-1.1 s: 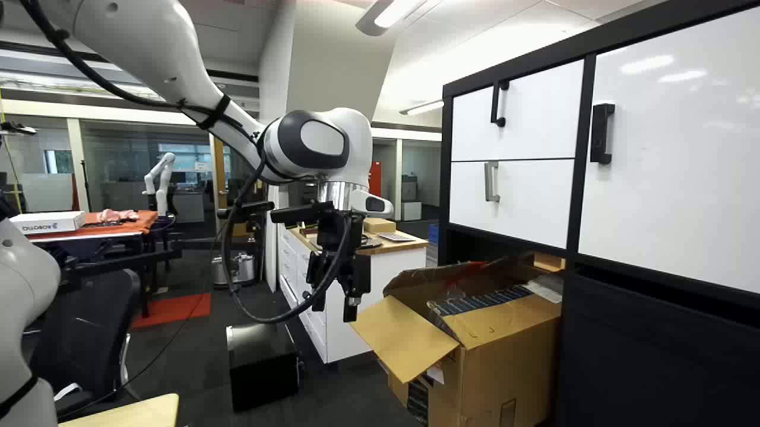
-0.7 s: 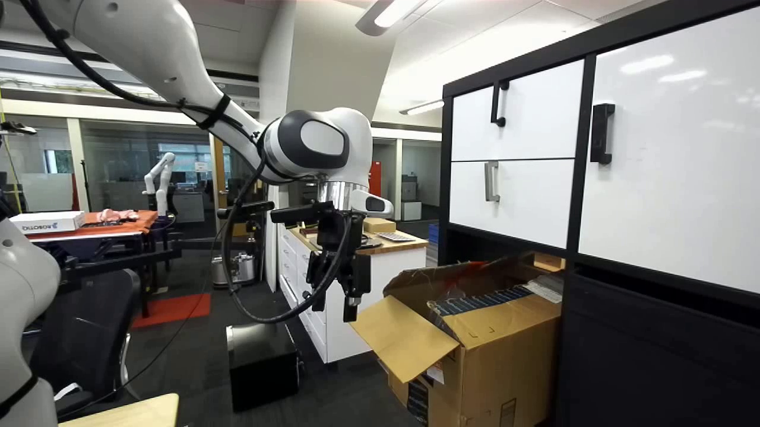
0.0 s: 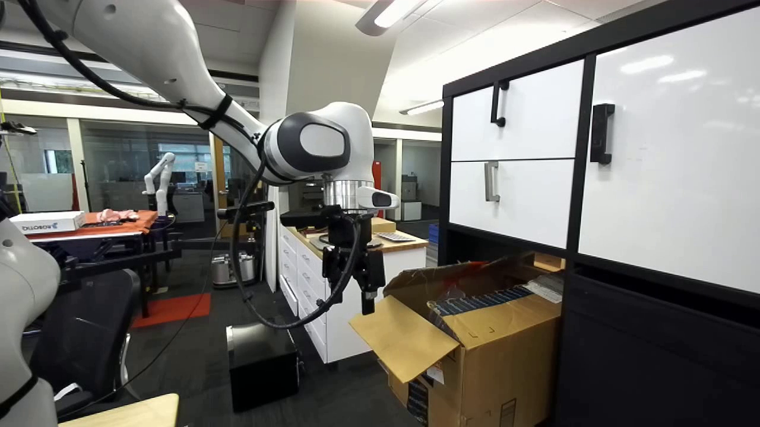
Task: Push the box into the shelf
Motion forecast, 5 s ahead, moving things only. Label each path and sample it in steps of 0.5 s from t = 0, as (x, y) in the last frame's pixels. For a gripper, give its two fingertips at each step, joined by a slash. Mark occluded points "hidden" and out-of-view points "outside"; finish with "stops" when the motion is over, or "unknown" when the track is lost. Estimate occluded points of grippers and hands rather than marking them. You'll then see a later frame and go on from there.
open cardboard box: (470, 340) (470, 340) (470, 340) (470, 340) (471, 340) (473, 340) (474, 340) (478, 339) (488, 336) (495, 330) (499, 327)
gripper: (368, 313)/(339, 304) (383, 329)/(354, 315) (387, 343)/(359, 326) (390, 360)/(363, 341) (390, 373)/(375, 359) (396, 361)/(393, 359) (414, 356)/(412, 355) (427, 353)/(426, 353) (442, 341)/(441, 341) (455, 328)/(454, 328) (466, 323)/(466, 323)

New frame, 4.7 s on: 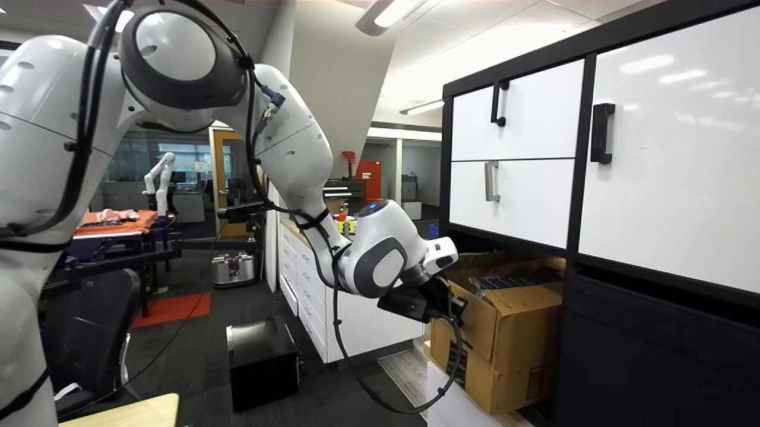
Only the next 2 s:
gripper: (459, 325)/(458, 325) (469, 322)/(468, 322) (468, 330)/(464, 329) (447, 354)/(426, 349) (412, 344)/(380, 336)

